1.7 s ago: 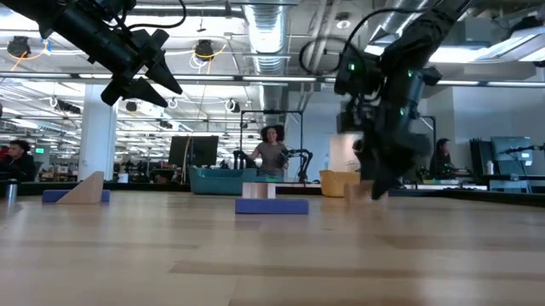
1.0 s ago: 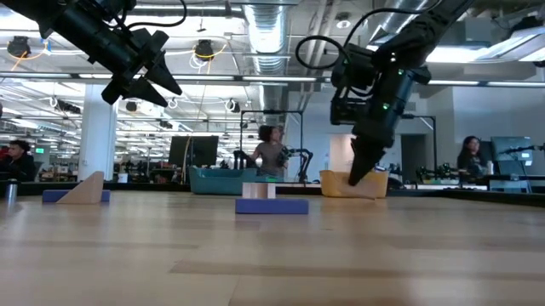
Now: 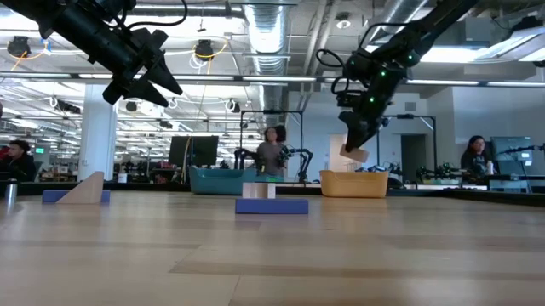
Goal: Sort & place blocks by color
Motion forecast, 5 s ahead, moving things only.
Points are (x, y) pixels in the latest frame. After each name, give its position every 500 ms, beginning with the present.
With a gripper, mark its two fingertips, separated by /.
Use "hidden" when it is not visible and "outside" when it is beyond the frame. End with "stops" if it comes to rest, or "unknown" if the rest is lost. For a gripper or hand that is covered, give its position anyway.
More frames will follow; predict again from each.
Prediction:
wooden arch block: (259, 191) (259, 191) (259, 191) (259, 191) (259, 191) (259, 191) (259, 191) (251, 191) (215, 189) (196, 189) (188, 189)
robot's left gripper: (168, 103)/(181, 93) (169, 103)/(181, 92) (183, 73)/(193, 60) outside (173, 35)/(181, 15) (172, 58)/(180, 45) (157, 97)/(166, 86) (149, 91)/(157, 81) (152, 89)/(161, 78) (158, 83)/(168, 74) (166, 68)/(176, 58)
robot's right gripper: (345, 151)/(351, 149) (318, 109)/(328, 114) (309, 49)/(315, 63) outside (275, 41)/(282, 62) (252, 52)/(261, 74) (246, 168)/(263, 177) (252, 193)/(269, 194) (264, 177)/(265, 177) (256, 61)/(258, 63) outside

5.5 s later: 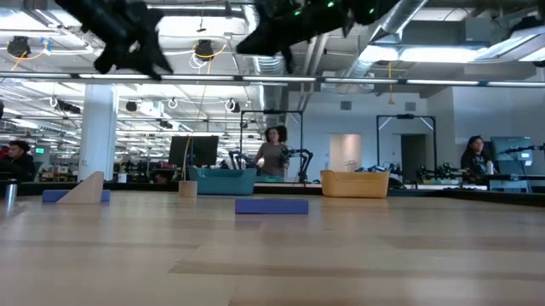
wooden arch block: (188, 189) (188, 189) (188, 189) (188, 189) (188, 189) (190, 189) (198, 190) stops
robot's left gripper: (162, 79)/(172, 73) (147, 117)/(157, 113) (142, 100)/(150, 95) (142, 99)/(149, 95) (140, 100)/(149, 96) (140, 100)/(148, 96) (149, 94)/(155, 91) (162, 87)/(167, 83) (188, 75)/(193, 71) (180, 77)/(185, 71) (154, 38)/(159, 30)
robot's right gripper: (239, 52)/(239, 52) (183, 148)/(183, 148) (174, 171)/(189, 169) (178, 178)/(195, 177) (179, 178)/(191, 177) (184, 183)/(191, 182) (223, 157)/(227, 158) (264, 136)/(268, 136) (234, 135)/(239, 139) (237, 125)/(243, 128) (222, 134)/(246, 145)

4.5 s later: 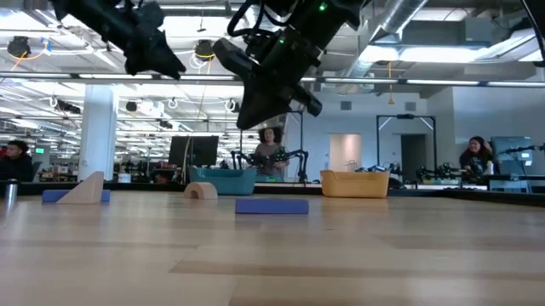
wooden arch block: (201, 190) (201, 190) (201, 190) (201, 190) (193, 191) (183, 191) (173, 192) (177, 192) (182, 192) (186, 190) (232, 147)
robot's left gripper: (180, 77)/(185, 71) (154, 38)/(159, 30) outside (154, 37)/(158, 27) (167, 60)/(172, 53) (145, 38)/(149, 30) (126, 50)/(131, 41) (144, 60)/(151, 52) (159, 67)/(166, 58) (158, 26)/(164, 19) (156, 47)/(161, 39)
robot's right gripper: (237, 125)/(243, 128) (222, 134)/(246, 145) (216, 113)/(240, 126) (186, 161)/(214, 166) (179, 180)/(207, 184) (162, 184)/(188, 191) (149, 168)/(174, 172) (163, 179)/(185, 180) (167, 171)/(191, 171) (192, 200)/(204, 200) (240, 151)/(246, 151)

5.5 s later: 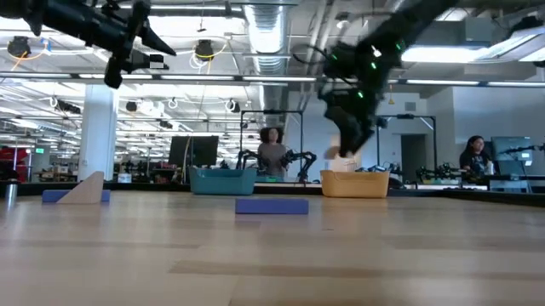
wooden arch block: (342, 155) (364, 174) hidden hidden hidden hidden hidden hidden hidden hidden hidden
wooden triangular block: (86, 191) (86, 191) (86, 191) (86, 191) (86, 191) (86, 191) (86, 191) (83, 191) (69, 191) (52, 191) (52, 191)
robot's left gripper: (169, 66)/(175, 55) (180, 78)/(188, 66) (179, 53)/(186, 40) (144, 66)/(149, 52) (137, 83)/(142, 74) (148, 58)/(151, 47) (141, 72)/(147, 63) (135, 80)/(142, 71) (127, 94)/(135, 86) (129, 94)/(137, 85) (125, 99)/(133, 90)
robot's right gripper: (339, 156)/(344, 155) (359, 178)/(369, 176) (332, 141)/(347, 147) (211, 95)/(233, 111) (129, 111)/(161, 122) (109, 109)/(138, 125) (118, 127)/(141, 133) (99, 151)/(111, 158) (69, 167)/(86, 169) (69, 139)/(93, 148) (57, 164)/(82, 169)

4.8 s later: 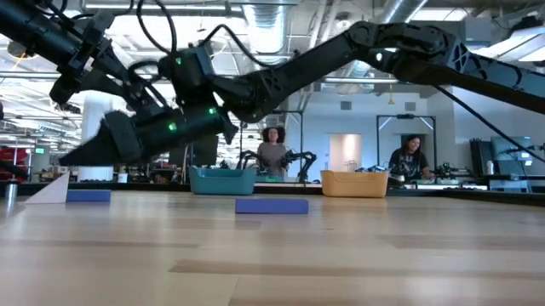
wooden triangular block: (52, 191) (52, 191) (49, 191) (59, 178) (72, 162) (110, 145) (245, 120) (281, 138) (317, 156) (353, 173) hidden
blue rectangular block: (76, 196) (75, 196) (71, 196) (63, 197) (55, 198) (49, 199) stops
robot's left gripper: (129, 95)/(136, 85) (125, 100)/(133, 90) (124, 102)/(132, 91) (127, 95)/(133, 83) (128, 95)/(134, 83) (144, 65)/(149, 52) (161, 56)/(166, 43) (161, 69)/(170, 59) (181, 81)/(190, 71) (187, 85)/(194, 74) (176, 71)/(183, 59)
robot's right gripper: (58, 155)/(83, 158) (46, 176)/(72, 178) (49, 181)/(69, 179) (5, 146)/(33, 152) (15, 180)/(32, 182) (104, 104)/(111, 112) (237, 109)/(236, 115) (290, 108)/(292, 112) (323, 125)/(328, 126) (345, 170)/(353, 170) (346, 129)/(362, 132)

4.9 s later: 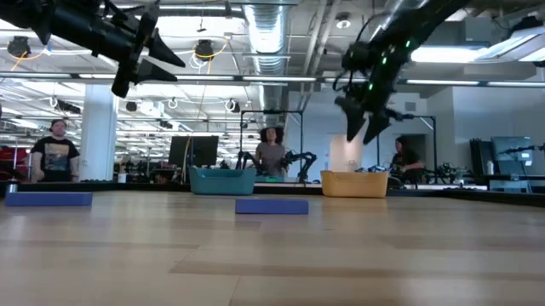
robot's left gripper: (177, 78)/(184, 66) (181, 54)/(185, 39) (188, 27)/(191, 13) (207, 15)/outside (224, 4)/outside (210, 14)/(216, 5) (185, 49)/(187, 36) (176, 62)/(174, 49) (174, 64)/(173, 51) (172, 74)/(170, 64) (165, 48)/(165, 36)
robot's right gripper: (345, 144)/(362, 146) (346, 97)/(363, 108) (324, 3)/(329, 37) (370, 47)/(374, 69) (396, 104)/(397, 115) (439, 123)/(449, 136) outside outside outside outside (505, 174)/(506, 175)

